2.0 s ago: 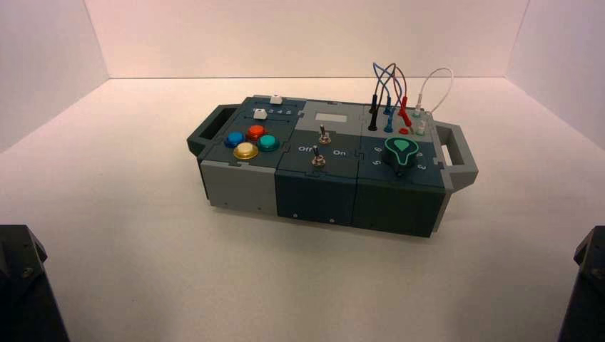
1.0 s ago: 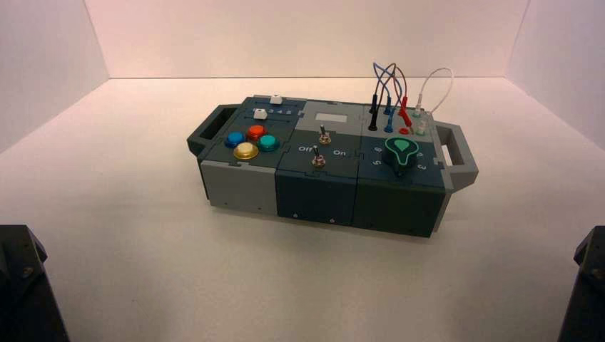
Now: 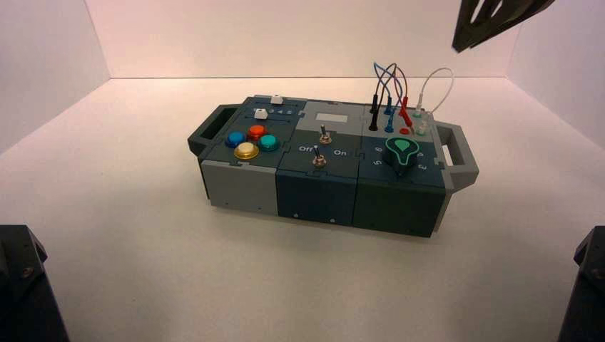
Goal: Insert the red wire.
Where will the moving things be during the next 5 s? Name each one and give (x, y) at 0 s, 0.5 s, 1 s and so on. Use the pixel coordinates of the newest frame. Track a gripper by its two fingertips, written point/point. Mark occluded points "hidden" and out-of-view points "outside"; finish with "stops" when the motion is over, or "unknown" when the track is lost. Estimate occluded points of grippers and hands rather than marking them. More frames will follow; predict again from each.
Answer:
robot's left gripper: outside outside (254, 18)/(255, 18) (266, 30)/(267, 30) (263, 38)/(263, 38) stops
robot's right gripper: (458, 40)/(492, 30) (426, 75)/(461, 58) (423, 88)/(455, 68) (410, 109)/(444, 84) (406, 115)/(436, 88) (399, 117)/(428, 90) (395, 124)/(424, 98) (391, 127)/(419, 100) (389, 125)/(415, 100) (395, 124)/(414, 104) (402, 117)/(407, 112)

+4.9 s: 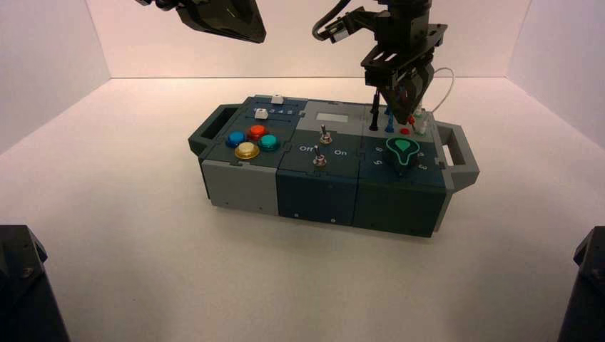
robot's right gripper: (403, 118)/(407, 113) (401, 99)/(406, 94) (403, 101)/(409, 97) (401, 106)/(408, 103) (398, 108)/(405, 104) (398, 110)/(404, 106) (400, 106)/(406, 102) (399, 105)/(406, 101) (401, 111)/(408, 107) stops

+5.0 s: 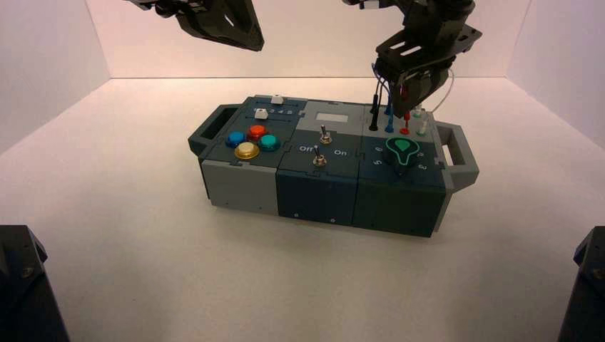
red wire with plugs: (405, 102) (404, 103) (404, 103) (404, 103) (404, 104) (406, 106) (417, 112) (414, 111) (413, 105) (411, 103) (409, 101)
robot's right gripper: (400, 110)/(407, 106) (399, 111)/(406, 108) (398, 112)/(405, 109) (399, 114)/(406, 110) (400, 116)/(407, 112) (405, 120)/(411, 116) (413, 134)/(413, 133) (406, 128)/(407, 127) (403, 105)/(404, 105) (403, 84)/(404, 83) (400, 94)/(420, 84)

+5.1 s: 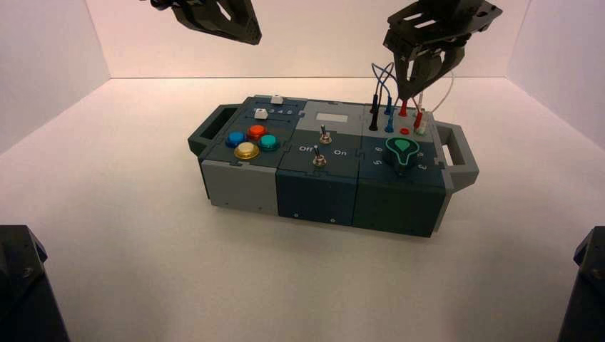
robot's left gripper: (255, 35)/(255, 35) (253, 27)/(254, 27) (254, 29)/(254, 29) (253, 32)/(254, 32) (254, 31)/(254, 31) (252, 32)/(253, 32) (251, 31)/(252, 32) (250, 25)/(250, 25) (248, 21)/(249, 21) (247, 18)/(248, 18) (247, 14)/(247, 14)
robot's right gripper: (398, 97)/(426, 84) (401, 109)/(433, 92) (394, 121)/(431, 98) (405, 125)/(438, 96) (406, 152)/(426, 109) (411, 146)/(426, 93) (406, 146)/(423, 92) (406, 150)/(422, 95) (410, 156)/(424, 100) (410, 150)/(424, 94) (398, 150)/(412, 94)

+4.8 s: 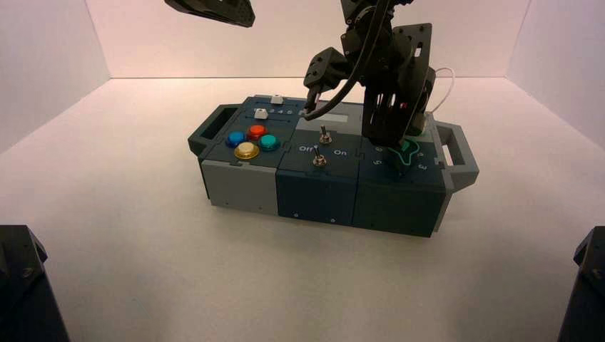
red wire with plugs: (399, 103) (398, 103) (398, 104) (398, 104) (398, 96) (401, 92) (405, 88) (412, 83) (409, 84) (406, 89) (406, 92)
robot's left gripper: (247, 16)/(247, 16) (245, 17)/(246, 17) (245, 18)/(246, 18) (245, 17)/(246, 17) (245, 17)/(245, 17) (242, 18)/(242, 18) (238, 9)/(239, 9) (228, 17)/(229, 17) (226, 34)/(226, 34) (233, 39)/(233, 39) (264, 40)/(265, 41)
robot's right gripper: (407, 151)/(421, 95) (396, 151)/(411, 95) (397, 149)/(409, 94) (395, 135)/(401, 106) (398, 117)/(399, 114) (397, 90)/(398, 87) (405, 75)/(407, 72) (423, 66)/(426, 64) (413, 72)/(416, 71) (412, 84)/(415, 82) (409, 88)/(412, 87)

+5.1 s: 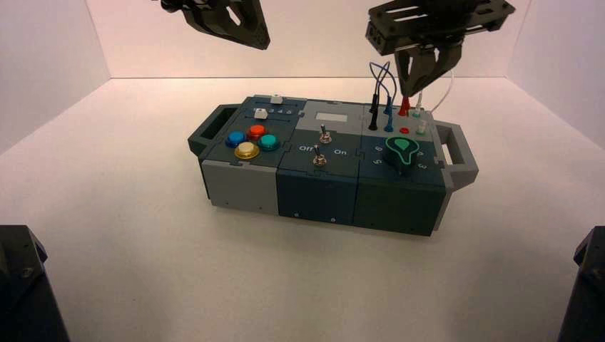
red wire with plugs: (406, 93) (407, 94) (408, 95) (408, 96) (407, 99) (406, 102) (406, 104) stops
robot's left gripper: (265, 43)/(266, 43) (269, 48)/(269, 48) (271, 49)/(272, 49) (274, 53)/(275, 53) (277, 53)/(278, 54) (278, 57)/(278, 57) (278, 59)/(279, 60) (279, 60)/(279, 60) (282, 52)/(282, 53) (282, 49)/(282, 49) (274, 46)/(274, 46)
robot's right gripper: (412, 88)/(415, 87) (413, 87)/(416, 86) (416, 91)/(419, 91) (415, 91)/(418, 91) (415, 97)/(418, 98) (411, 101)/(414, 102) (411, 103)/(414, 104) (410, 109)/(414, 109) (418, 116)/(421, 116) (414, 120)/(417, 120) (402, 120)/(428, 118)

